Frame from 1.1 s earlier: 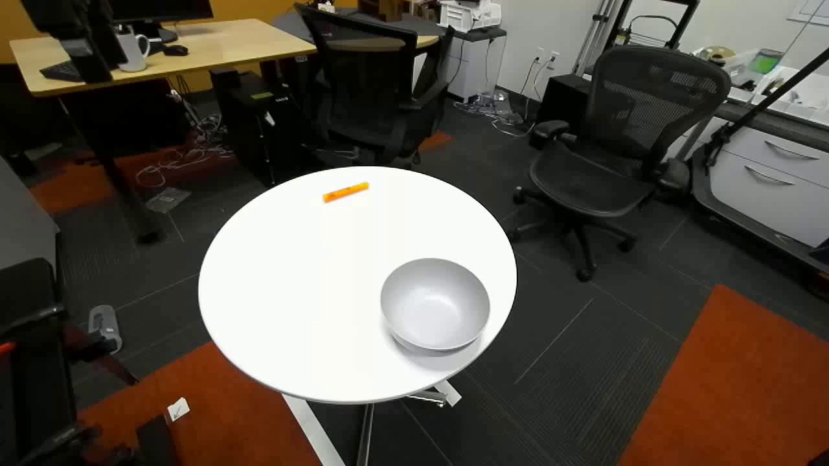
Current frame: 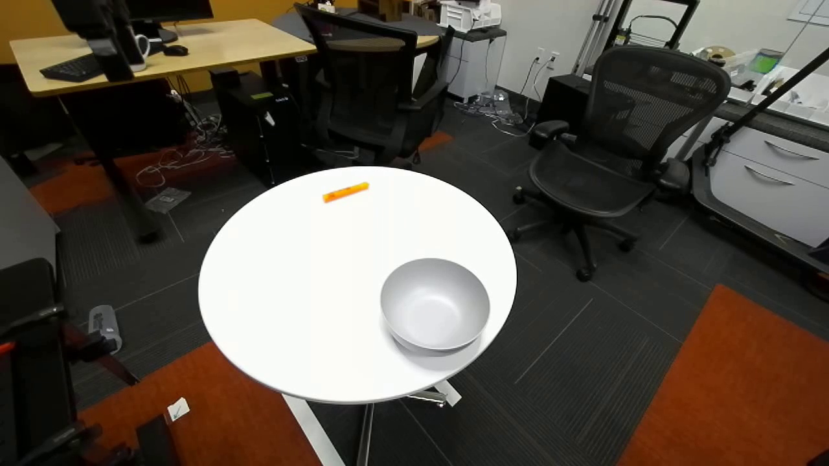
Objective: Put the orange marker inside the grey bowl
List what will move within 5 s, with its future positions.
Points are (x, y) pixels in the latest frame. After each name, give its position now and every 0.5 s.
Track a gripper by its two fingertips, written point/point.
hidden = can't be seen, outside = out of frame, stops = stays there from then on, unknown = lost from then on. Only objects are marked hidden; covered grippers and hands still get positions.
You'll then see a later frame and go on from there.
gripper: (131, 78)/(138, 62) (226, 97)/(212, 85) (290, 136)/(266, 122) (305, 150)/(281, 136) (327, 146)/(305, 132) (336, 175)/(315, 160) (333, 181)/(312, 167) (344, 179)/(323, 165) (349, 185)/(328, 170) (356, 193)/(333, 179) (355, 201)/(332, 188)

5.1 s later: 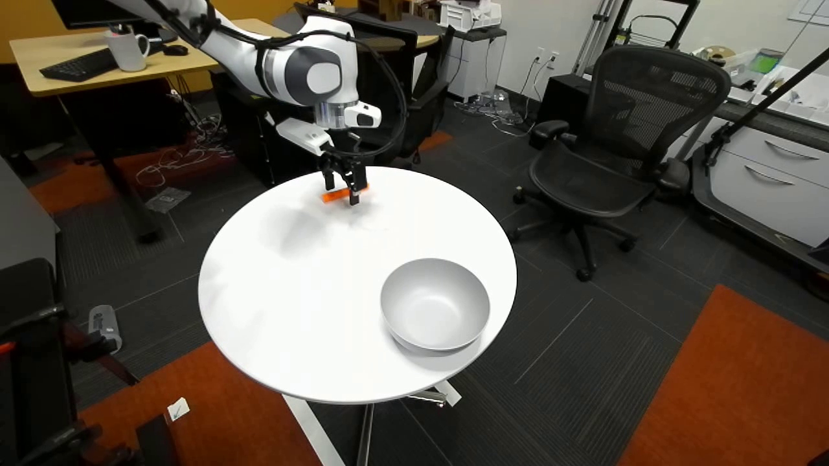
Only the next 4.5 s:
orange marker: (346, 192) (349, 194) (357, 181) (367, 160) (384, 158) (407, 177) (418, 210) (423, 248) (430, 279) (434, 304)
gripper: (354, 202)/(331, 189) (348, 205)/(337, 199) (351, 195)/(346, 192) (359, 163)/(356, 159) (371, 164)/(369, 158) (391, 186)/(393, 178) (401, 216)/(405, 206) (406, 252)/(410, 242) (410, 283)/(415, 274) (419, 298)/(429, 278)

